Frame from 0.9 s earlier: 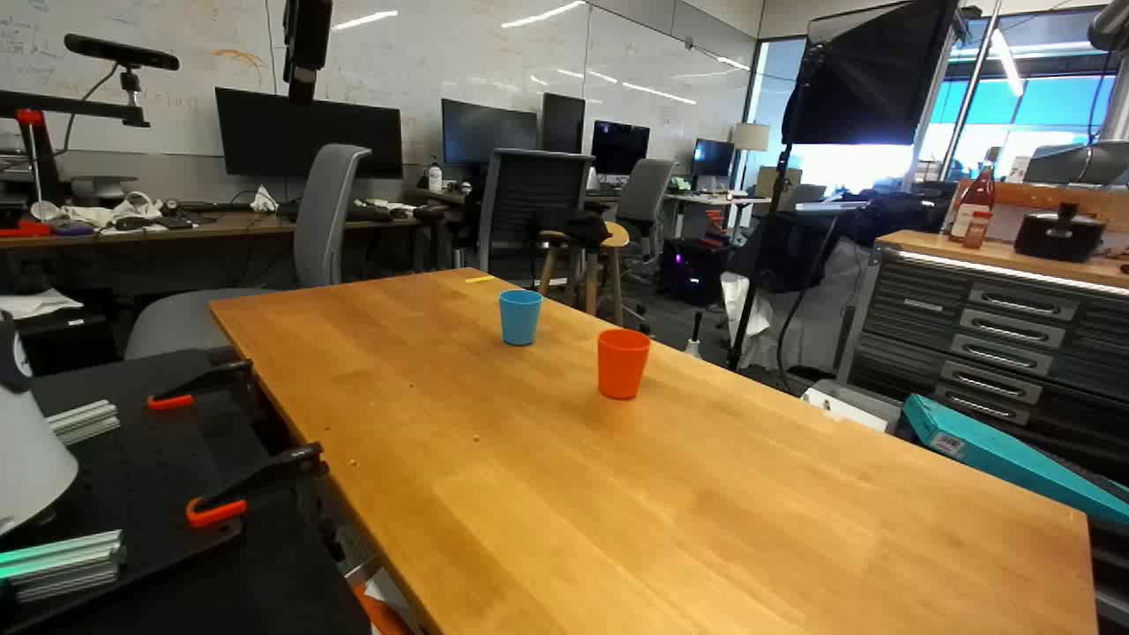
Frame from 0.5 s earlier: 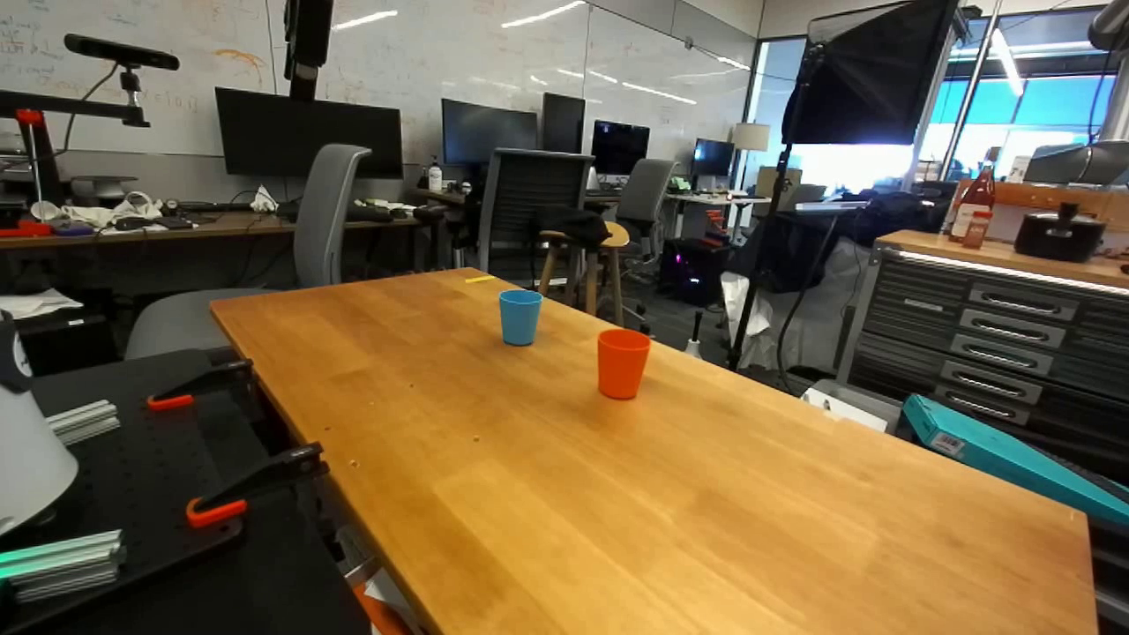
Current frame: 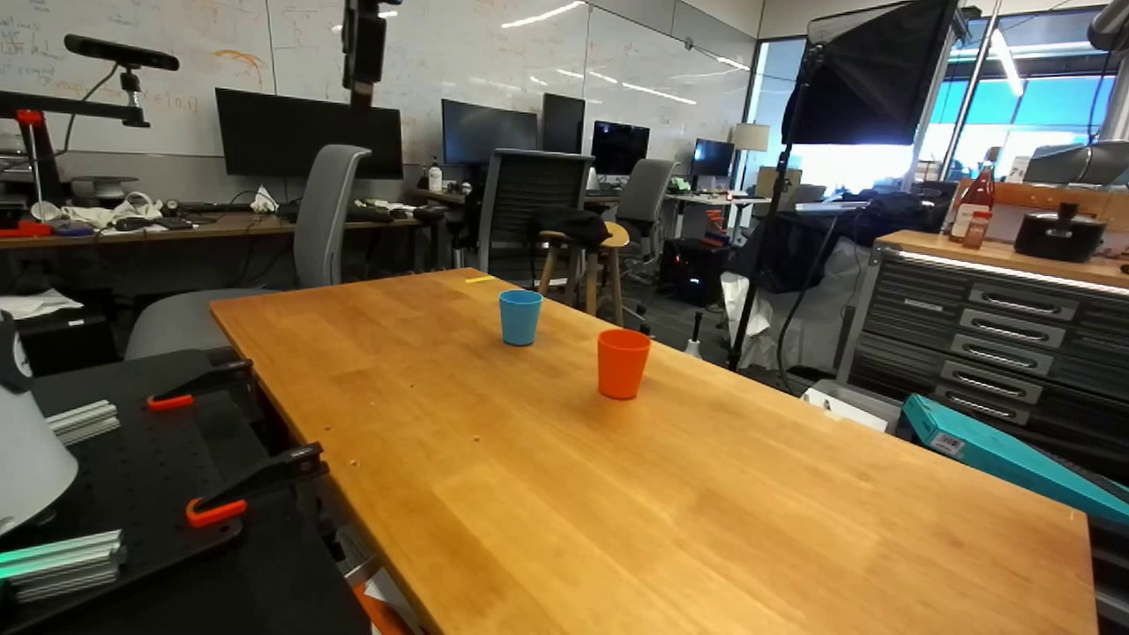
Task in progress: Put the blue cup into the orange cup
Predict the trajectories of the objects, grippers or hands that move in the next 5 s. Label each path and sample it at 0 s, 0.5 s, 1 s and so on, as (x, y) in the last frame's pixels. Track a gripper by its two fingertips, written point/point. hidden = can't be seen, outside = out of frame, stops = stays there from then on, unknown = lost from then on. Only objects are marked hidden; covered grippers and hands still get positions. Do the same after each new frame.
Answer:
blue cup: (520, 317) (520, 317) (520, 317) (520, 317) (520, 317) (521, 317) (522, 316) (547, 310) (582, 252) (642, 244) (650, 269)
gripper: (361, 115)/(353, 92) (450, 164)/(440, 140) (514, 202)/(489, 189) (530, 239)/(502, 227) (525, 282)/(498, 268) (524, 306)/(502, 292) (523, 302)/(517, 298) (542, 295)/(541, 294) (576, 237)/(575, 236) (641, 219)/(639, 218) (649, 250)/(647, 250)

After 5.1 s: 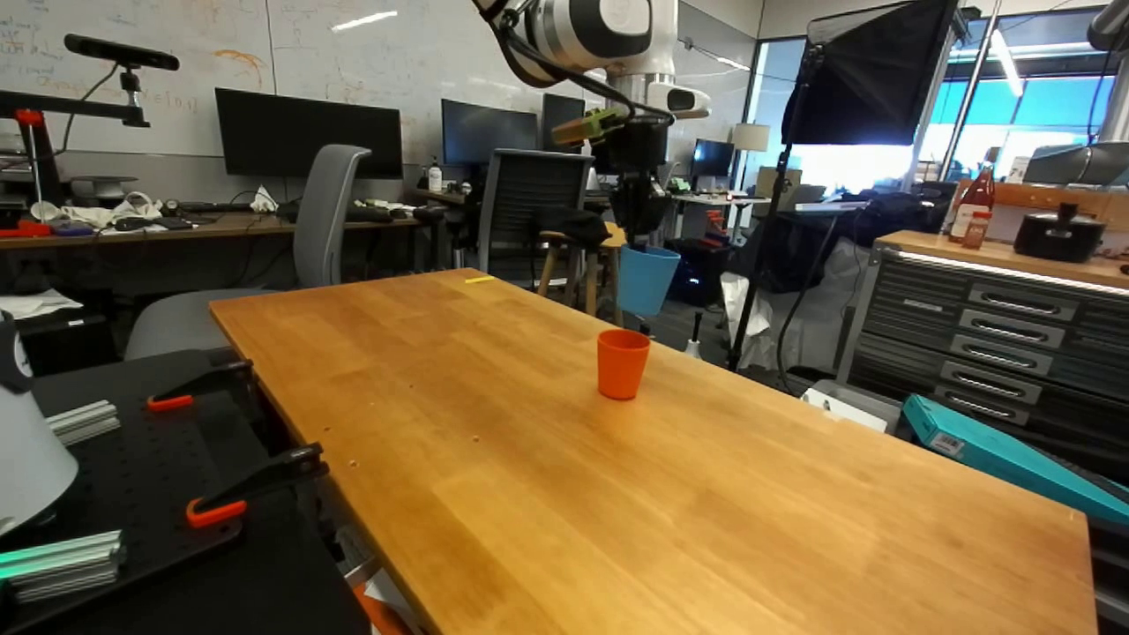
blue cup: (646, 280) (629, 303) (614, 300) (614, 293) (614, 287) (625, 284) (626, 325) (624, 347) stops
gripper: (640, 262)/(638, 261) (623, 286)/(622, 285) (608, 282)/(607, 281) (602, 282)/(601, 281) (598, 280)/(597, 279) (621, 267)/(620, 266) (629, 283)/(627, 282) (633, 283)/(619, 273) (550, 220)/(532, 211) (518, 129)/(488, 130) (558, 119)/(519, 123)

